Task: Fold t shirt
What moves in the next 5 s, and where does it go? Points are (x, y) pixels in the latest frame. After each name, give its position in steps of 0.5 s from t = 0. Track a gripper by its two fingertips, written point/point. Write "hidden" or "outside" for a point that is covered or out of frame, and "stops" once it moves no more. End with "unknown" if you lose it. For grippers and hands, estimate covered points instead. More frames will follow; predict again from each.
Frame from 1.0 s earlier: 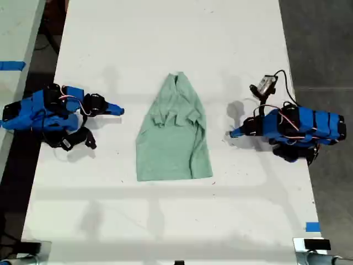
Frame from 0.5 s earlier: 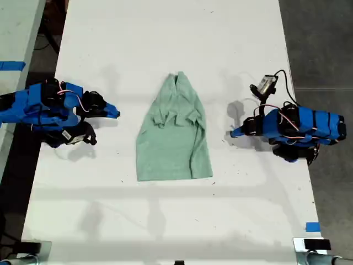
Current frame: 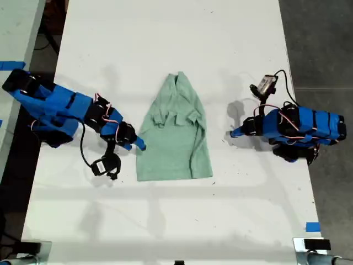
robot's left gripper: (133, 149)/(141, 149) (131, 165)/(140, 166) (142, 166)/(143, 167) (140, 157)/(141, 157) (167, 147)/(167, 147) (171, 158)/(182, 162) (154, 129)/(164, 129) (123, 130)/(128, 129) (125, 119)/(127, 118) (122, 112)/(124, 110) (122, 111)/(123, 110)

